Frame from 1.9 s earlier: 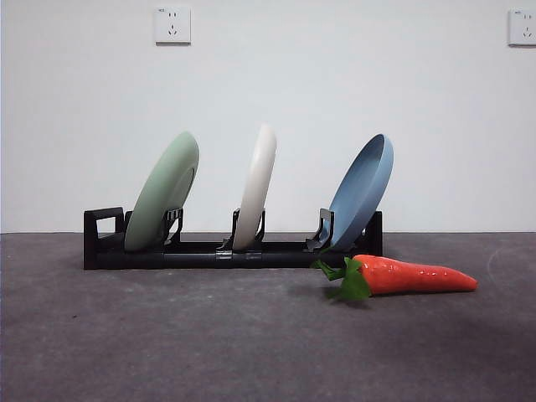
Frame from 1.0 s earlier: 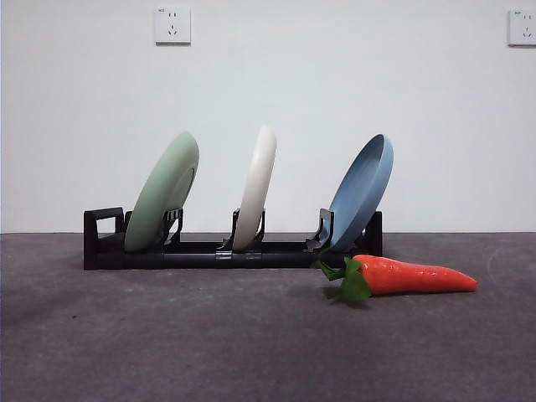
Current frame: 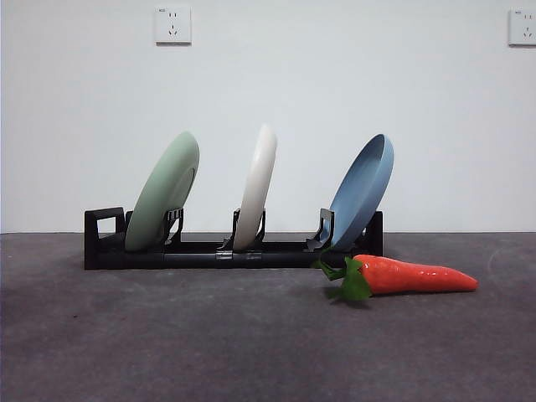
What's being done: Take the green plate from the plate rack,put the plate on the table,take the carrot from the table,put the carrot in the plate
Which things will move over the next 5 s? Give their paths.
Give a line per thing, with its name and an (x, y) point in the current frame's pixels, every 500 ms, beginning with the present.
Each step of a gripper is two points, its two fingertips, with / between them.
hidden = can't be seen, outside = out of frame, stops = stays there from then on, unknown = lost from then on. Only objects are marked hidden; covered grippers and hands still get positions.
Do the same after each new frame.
green plate: (162, 191) (162, 191) (162, 191) (163, 191) (164, 182) (166, 129) (150, 51) (164, 210) (187, 292) (190, 301) (190, 302)
left gripper: outside (72, 37)/(105, 19) (151, 131)/(197, 115) (161, 171)/(197, 169) (174, 158)/(182, 160) (178, 112)/(185, 115) outside (159, 250)/(169, 271) (172, 307)/(178, 329) (224, 185)/(248, 202) outside

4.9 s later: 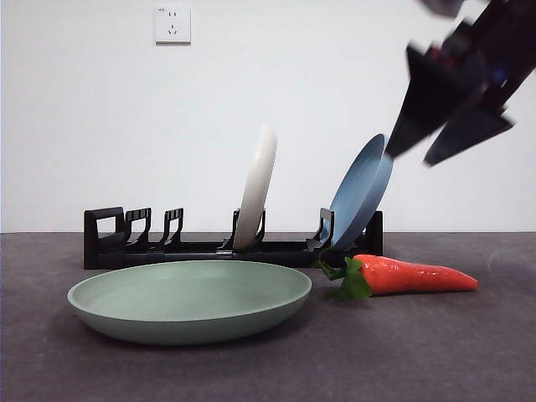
orange carrot with green leaves: (397, 277) (397, 277) (399, 276) (387, 244) (276, 137) (219, 219) (182, 276) (178, 283) stops
right gripper: (388, 157)/(425, 164) (378, 255)/(399, 246) (374, 294)/(388, 280) (367, 259)/(382, 248) (257, 154)/(283, 146) (204, 240)/(233, 228) (168, 245)/(216, 237) (262, 99)/(322, 110) outside outside outside

